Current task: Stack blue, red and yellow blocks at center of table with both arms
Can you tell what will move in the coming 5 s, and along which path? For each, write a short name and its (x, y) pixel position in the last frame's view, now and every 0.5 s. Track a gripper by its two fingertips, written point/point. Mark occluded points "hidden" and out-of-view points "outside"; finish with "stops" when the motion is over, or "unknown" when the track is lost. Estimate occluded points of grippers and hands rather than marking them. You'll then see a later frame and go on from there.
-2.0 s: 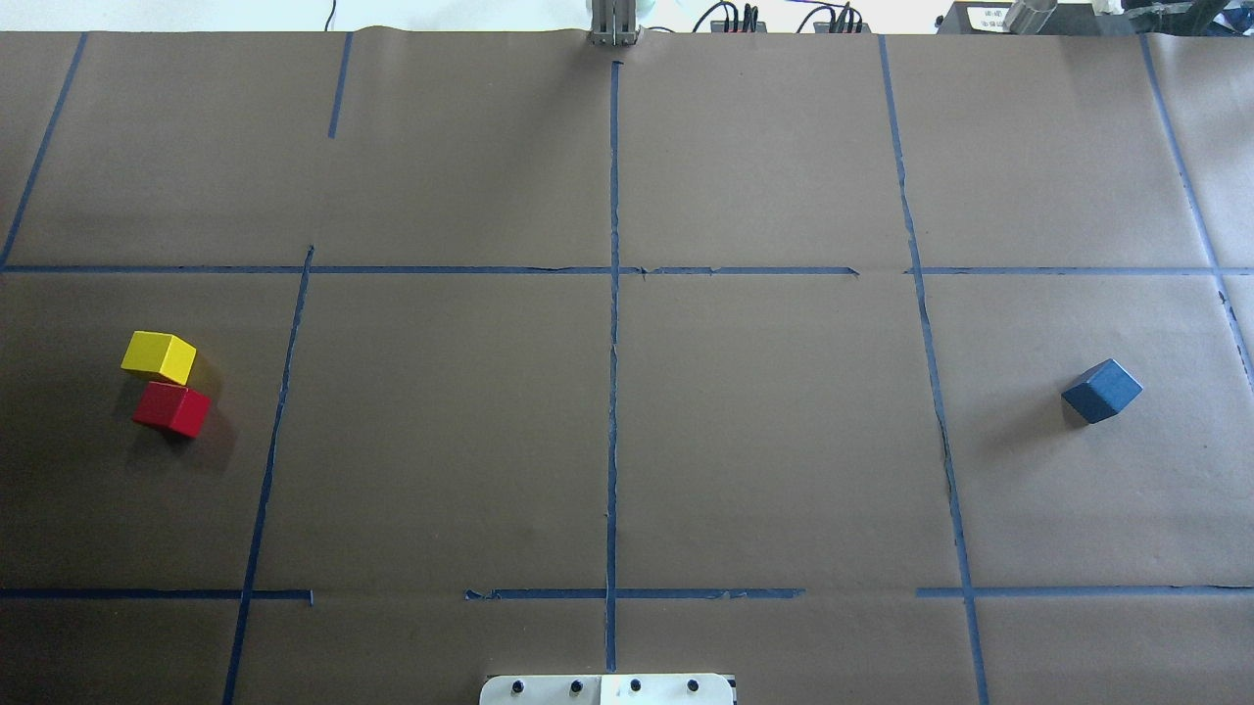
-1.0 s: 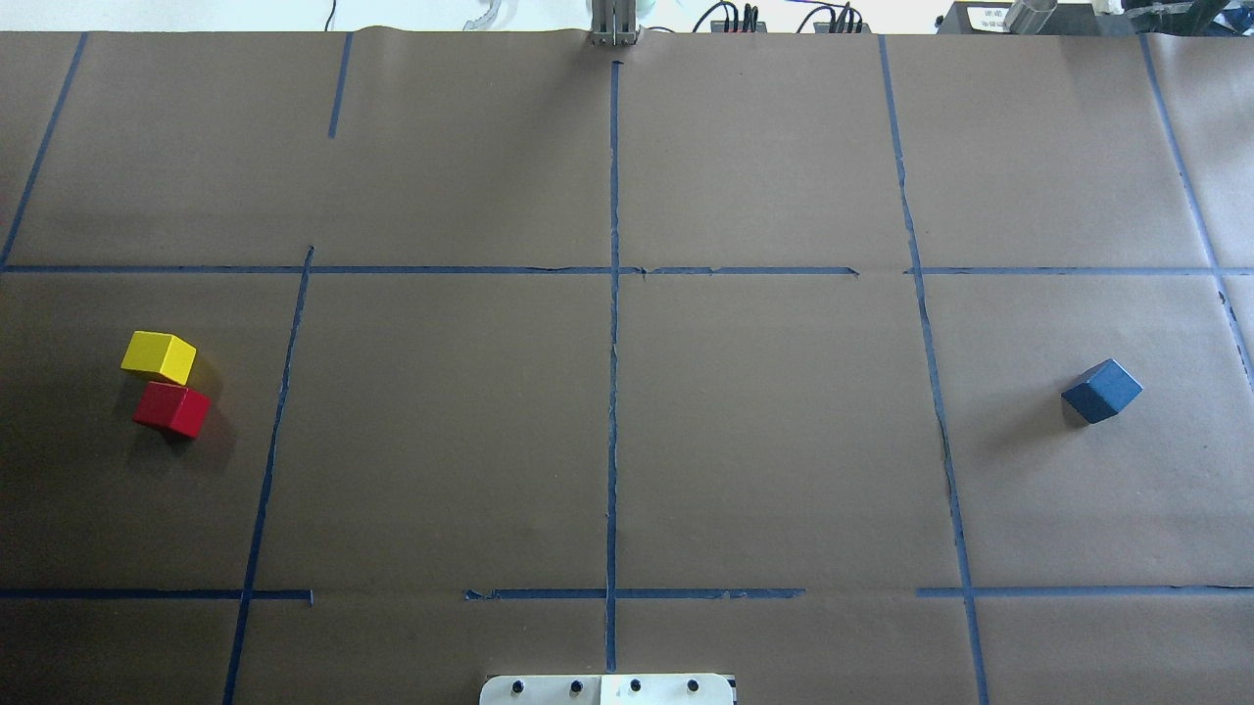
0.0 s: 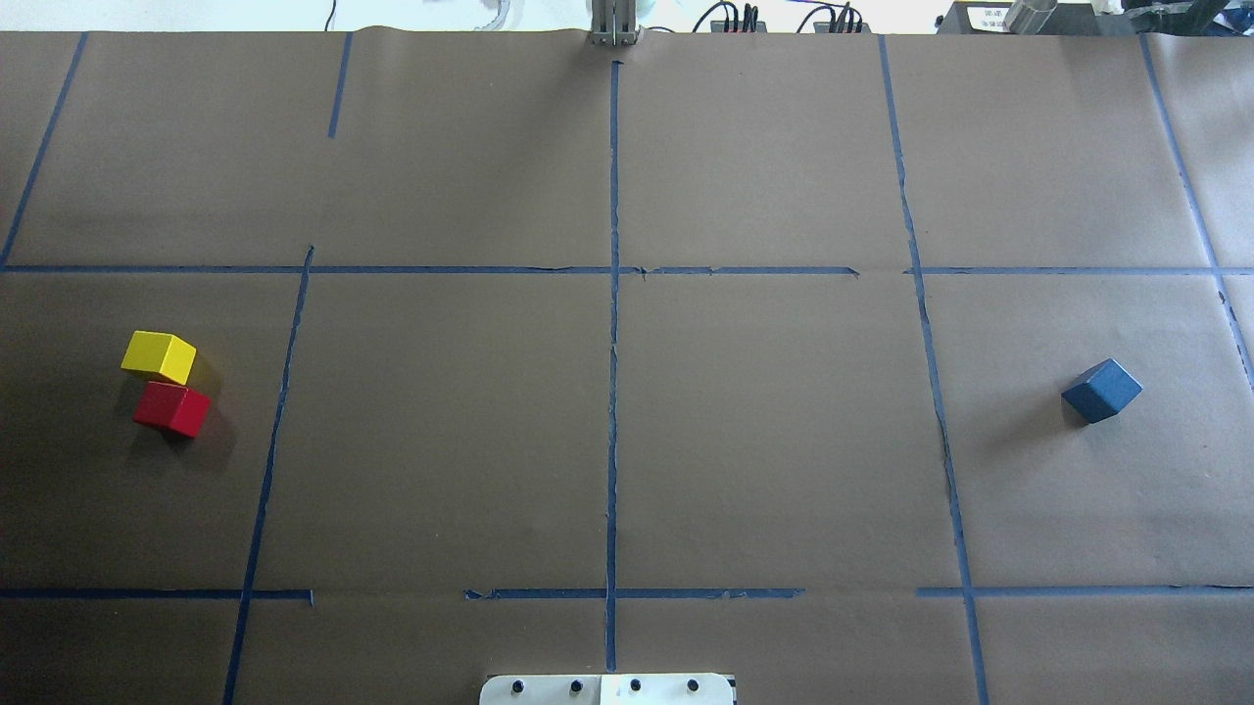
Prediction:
blue block: (1101, 390) (1101, 390) (1101, 390) (1099, 390) (1082, 383) (965, 362) (758, 360) (661, 364) (628, 367) (605, 372) (605, 372)
robot's right gripper: (1252, 394)/outside (1140, 388)/(1187, 347) (1098, 392)/(1142, 349) (1090, 404)/(1133, 361) (1088, 403)/(1118, 374) (956, 362)/(988, 345) (738, 364)/(777, 359) (622, 359)/(664, 364) (603, 370)/(644, 376) (587, 365)/(634, 372) (612, 350)/(687, 363)

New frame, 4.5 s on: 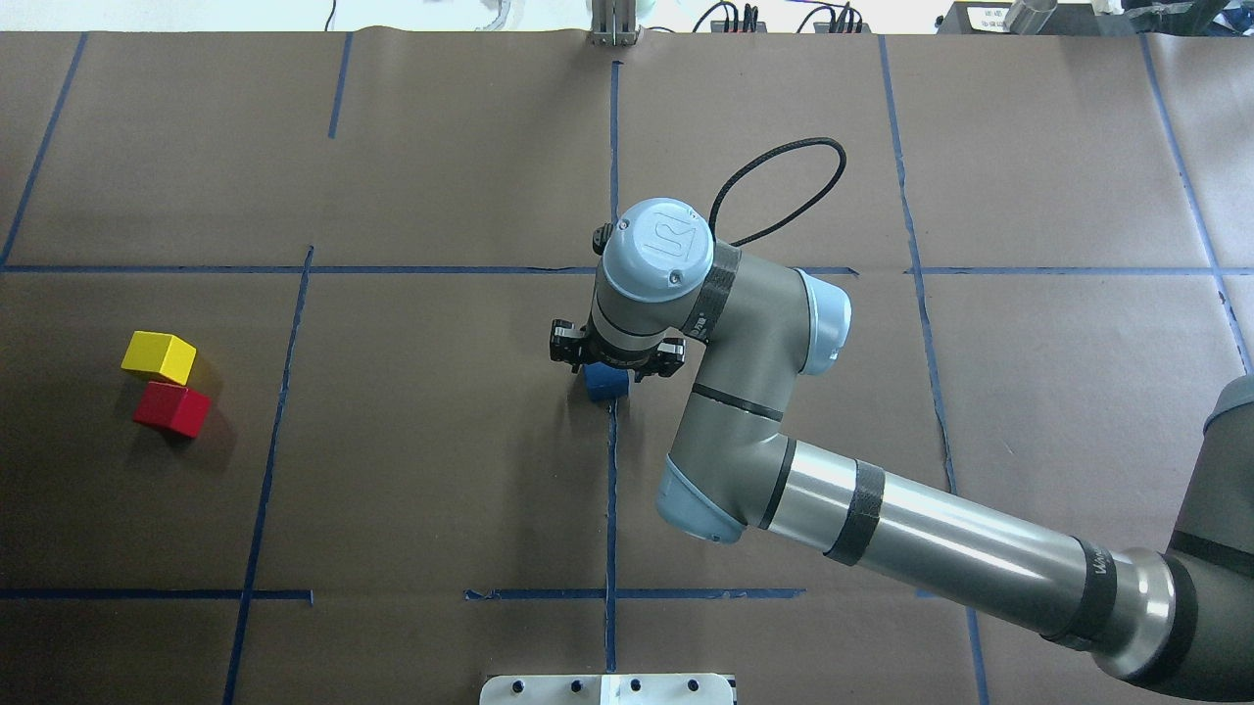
red block: (172, 409) (172, 409) (172, 409) (172, 409) (172, 409) (179, 408) (186, 407) (312, 367) (423, 344) (507, 352) (590, 360)
robot's left gripper: outside outside (29, 365)/(89, 382) (114, 412)/(181, 431) (125, 425)/(194, 443) (126, 418)/(195, 436) (158, 408)/(200, 420) (246, 347)/(288, 355) (428, 360)/(474, 360) (552, 370)/(599, 366) (567, 370)/(613, 367)
robot's right gripper: (587, 365)/(634, 372) (612, 350)/(687, 363) (764, 359)/(841, 370) (803, 367)/(879, 374) (804, 367)/(880, 374) (806, 367)/(882, 374) (806, 368)/(883, 374) (817, 366)/(893, 372) (915, 370)/(993, 370) (996, 368)/(1074, 361) (1002, 370)/(1080, 362)

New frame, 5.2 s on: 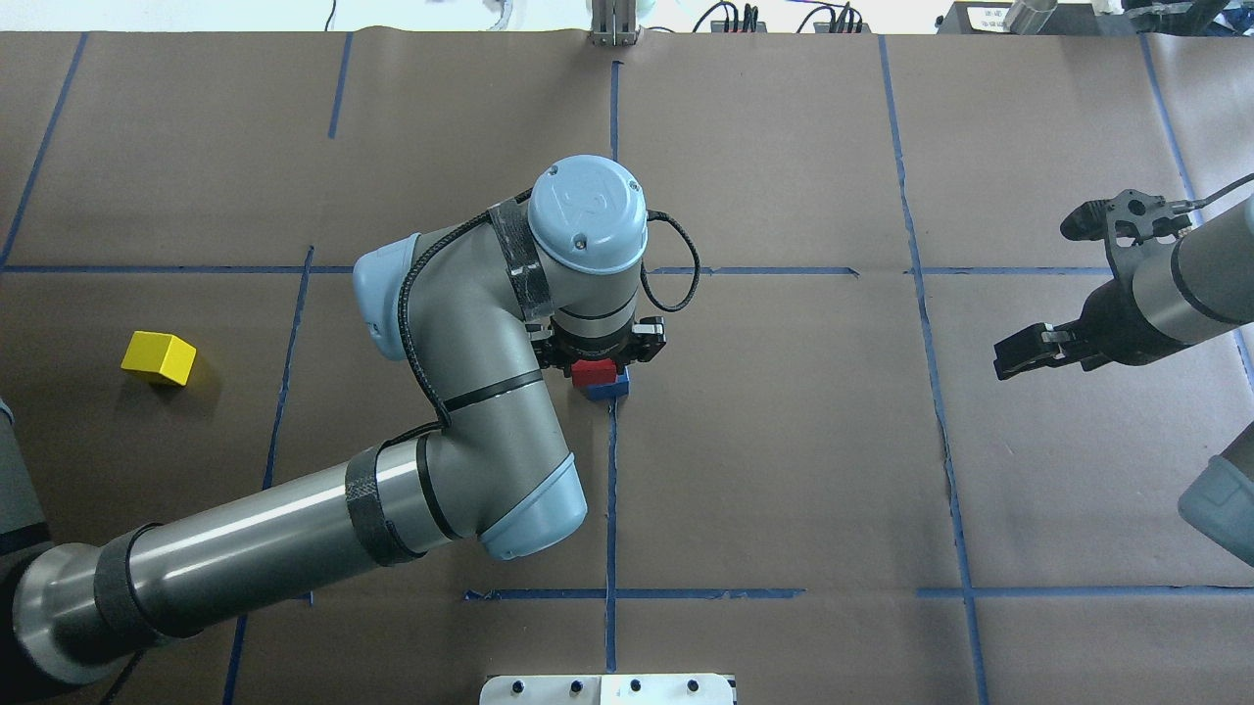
robot's left gripper: (571, 369)/(616, 367) (583, 367)/(628, 364) (582, 368)/(626, 366) (569, 364)/(644, 360) (541, 320)/(625, 312) (363, 312)/(444, 324) (176, 323)/(253, 339) (80, 354)/(155, 368) (84, 359)/(155, 370) (98, 354)/(169, 363) (110, 354)/(180, 363)

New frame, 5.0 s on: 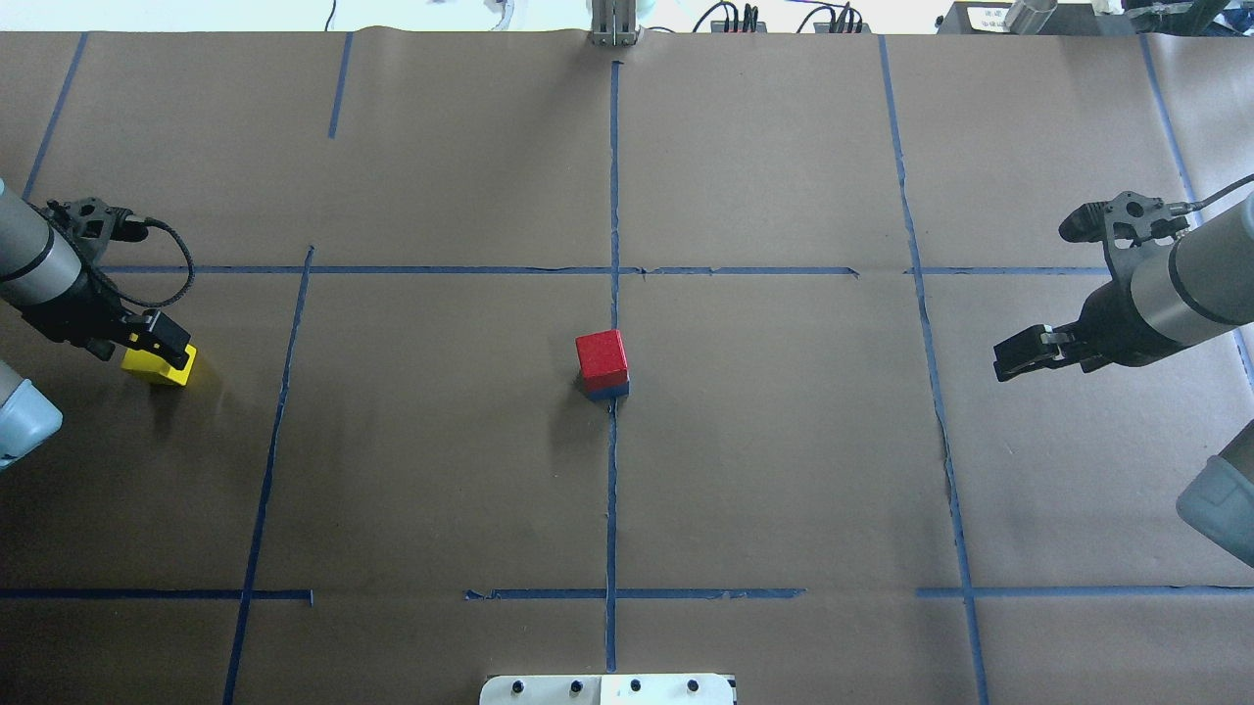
yellow block: (159, 356) (159, 356) (210, 337) (402, 313) (517, 337) (548, 340) (579, 343) (600, 344) stops
robot's left gripper: (110, 354)/(180, 363) (123, 356)/(190, 365) (195, 331)/(235, 335) (374, 315)/(418, 309) (532, 351)/(581, 343) (572, 349)/(620, 340) (573, 345)/(621, 337) (576, 346)/(624, 338) (576, 347)/(624, 339) (564, 347)/(641, 332) (537, 338)/(623, 320)

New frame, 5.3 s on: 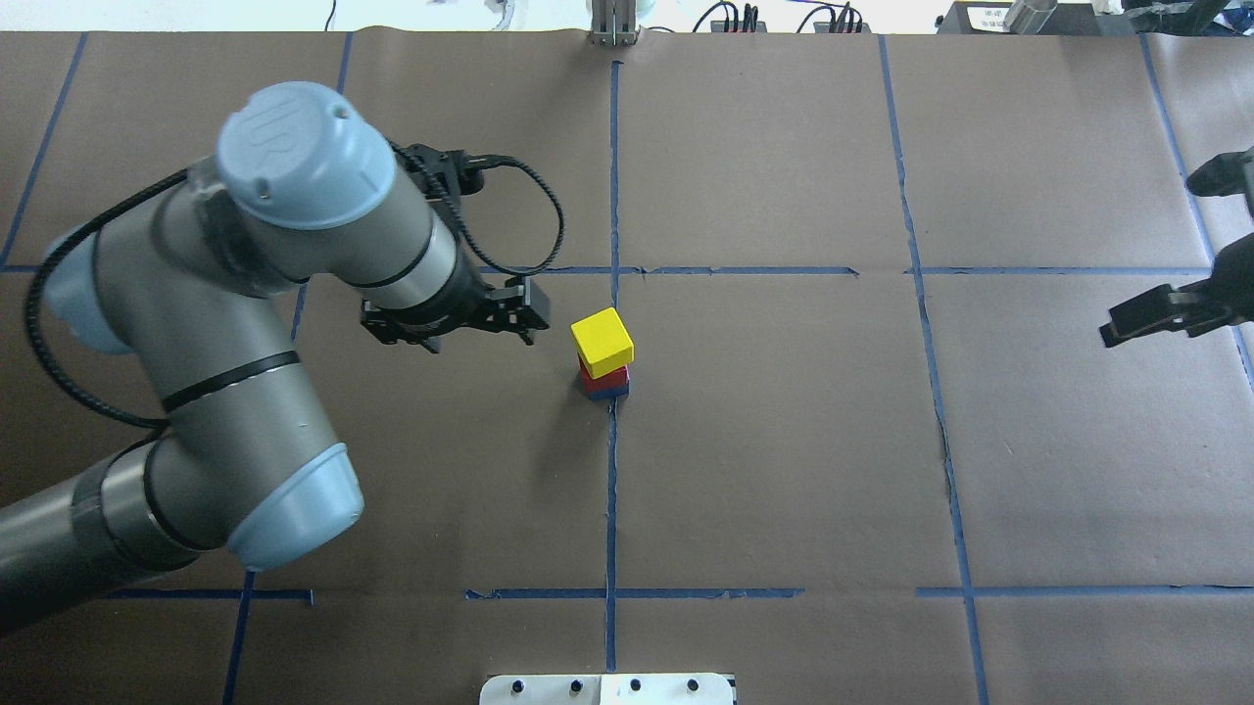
robot's left gripper: (443, 342)/(530, 333) (234, 328)/(318, 340) outside/(21, 326) outside outside outside outside outside outside stops
robot's right gripper: (1094, 341)/(1172, 333) outside outside outside outside outside outside outside outside outside outside

